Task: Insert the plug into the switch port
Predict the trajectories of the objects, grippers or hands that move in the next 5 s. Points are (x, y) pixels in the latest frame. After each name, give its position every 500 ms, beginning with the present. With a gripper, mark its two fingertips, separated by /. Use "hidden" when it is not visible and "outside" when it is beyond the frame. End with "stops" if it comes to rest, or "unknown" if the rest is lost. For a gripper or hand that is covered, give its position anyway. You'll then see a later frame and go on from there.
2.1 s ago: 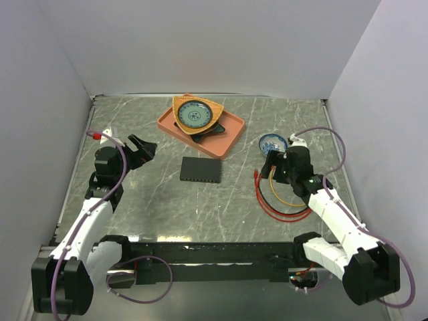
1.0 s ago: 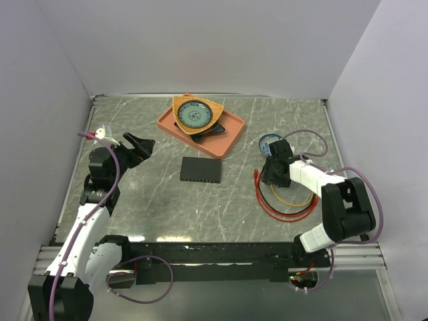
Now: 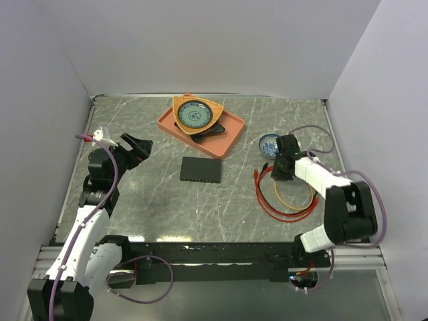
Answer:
yellow network cable: (293, 196) (272, 197) (248, 200) (229, 204) (229, 213) (227, 213) (227, 213) (229, 209) (235, 199) (241, 195) (244, 194)
robot's left gripper: (135, 151)/(150, 141) (135, 150)/(150, 140) (136, 150)/(151, 140) (138, 152)/(153, 142) (141, 155)/(156, 145) (140, 153)/(155, 144) (139, 154)/(155, 144) (138, 155)/(154, 145) (151, 155)/(165, 148) (185, 152)/(197, 149) (209, 157)/(218, 156)
robot's right gripper: (276, 178)/(276, 178) (285, 154)/(285, 154) (238, 161)/(238, 161) (207, 206)/(207, 206) (200, 213)/(213, 203) (199, 201)/(212, 194) (198, 205)/(207, 201) (202, 204)/(202, 204) (209, 187)/(209, 187) (218, 181)/(218, 181) (222, 182)/(222, 182)

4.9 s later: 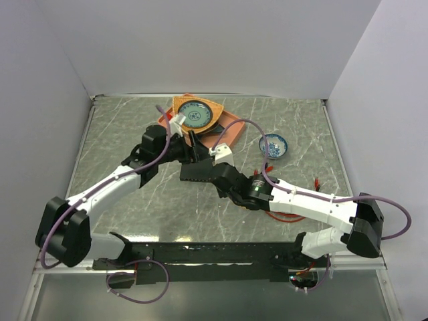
yellow network cable: (243, 195) (245, 194) (243, 195) (230, 188) (228, 189) (232, 197) (235, 196) (239, 193) stops
robot's left gripper: (204, 155)/(215, 154) (214, 159)/(222, 158) (224, 159)/(225, 159) (217, 153)/(217, 153) (216, 156)/(216, 156) (216, 160)/(216, 160) (216, 161)/(216, 161) (204, 149)/(210, 160) (200, 147)/(213, 151) (206, 151)/(215, 153) (213, 154)/(217, 154)
robot's right gripper: (220, 182)/(220, 182) (225, 178)/(225, 178) (225, 180)/(225, 180) (217, 182)/(237, 174) (215, 186)/(227, 174) (214, 179)/(220, 172) (212, 177)/(212, 177) (222, 170)/(222, 170) (223, 167)/(223, 167) (218, 169)/(218, 169) (215, 169)/(215, 169)

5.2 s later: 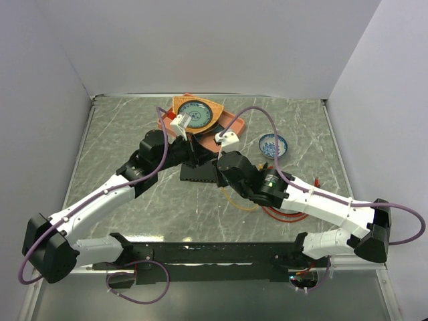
yellow network cable: (241, 193) (231, 189) (228, 195) (236, 219) (226, 236) (226, 235) (226, 233) (230, 222) (234, 214) (240, 212) (246, 210)
robot's left gripper: (216, 154)/(216, 154) (202, 147)/(203, 147) (202, 158)/(203, 158) (205, 168)/(205, 169) (204, 171)/(204, 172) (203, 172)/(203, 173) (203, 168)/(203, 176) (194, 150)/(203, 165) (192, 143)/(212, 146) (197, 160)/(217, 161) (204, 156)/(224, 159)
robot's right gripper: (215, 169)/(215, 169) (209, 172)/(223, 166) (207, 177)/(223, 165) (202, 187)/(208, 172) (203, 190)/(204, 178) (201, 185)/(201, 182) (202, 184)/(202, 184) (215, 177)/(215, 177) (252, 169)/(252, 169) (263, 171)/(263, 171) (261, 173)/(261, 173)

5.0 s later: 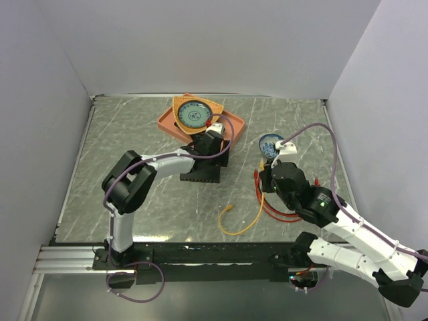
yellow network cable: (246, 210) (244, 211) (237, 215) (228, 224) (214, 237) (201, 245) (195, 247) (193, 247) (193, 244) (194, 236) (196, 237)
black network switch: (201, 170) (197, 174) (182, 184) (171, 190) (169, 190) (169, 190) (170, 192) (171, 192) (174, 191) (179, 189) (180, 188)
robot's left gripper: (204, 156)/(224, 159) (197, 159)/(217, 163) (184, 169)/(205, 169) (154, 171)/(174, 165) (142, 180)/(161, 170) (159, 179)/(175, 171) (164, 180)/(181, 171) (146, 186)/(164, 175) (150, 202)/(169, 191) (162, 196)/(180, 186) (152, 178)/(172, 168)
robot's right gripper: (262, 173)/(262, 173) (258, 175)/(258, 175) (250, 179)/(250, 179) (235, 185)/(235, 185) (213, 206)/(213, 206) (200, 210)/(200, 210) (195, 214)/(195, 214) (194, 214)/(194, 214) (198, 210)/(198, 210) (201, 203)/(201, 203) (205, 205)/(205, 205)

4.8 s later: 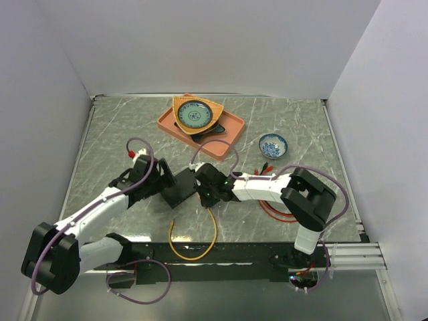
yellow network cable: (195, 236) (197, 240) (193, 244) (191, 246) stops
robot's left gripper: (155, 190)/(175, 180) (154, 173)/(173, 166) (164, 181)/(178, 177) (172, 183)/(182, 180) stops
robot's right gripper: (203, 204)/(203, 204) (202, 210)/(202, 210) (195, 211)/(195, 211) stops

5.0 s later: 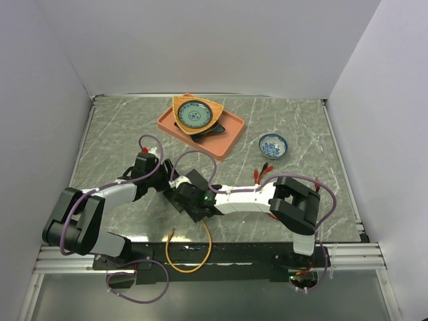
yellow network cable: (190, 246) (190, 245) (189, 244) (188, 243) (188, 241) (190, 239) (191, 239) stops
robot's left gripper: (173, 185)/(184, 180) (173, 185)/(184, 181) (174, 183)/(184, 180) (175, 183)/(184, 180) (175, 181)/(184, 179) (174, 181)/(184, 178) (173, 181)/(183, 179) (169, 185)/(183, 181) (164, 187)/(182, 182) (158, 185)/(177, 178) (156, 154)/(175, 148)
robot's right gripper: (196, 214)/(196, 214) (195, 214)/(195, 214) (196, 211)/(196, 211) (195, 211)/(195, 211) (196, 208)/(196, 208) (195, 207)/(195, 207) (195, 207)/(195, 207) (194, 207)/(195, 207) (187, 207)/(192, 204) (185, 214)/(197, 202) (189, 196)/(208, 183)

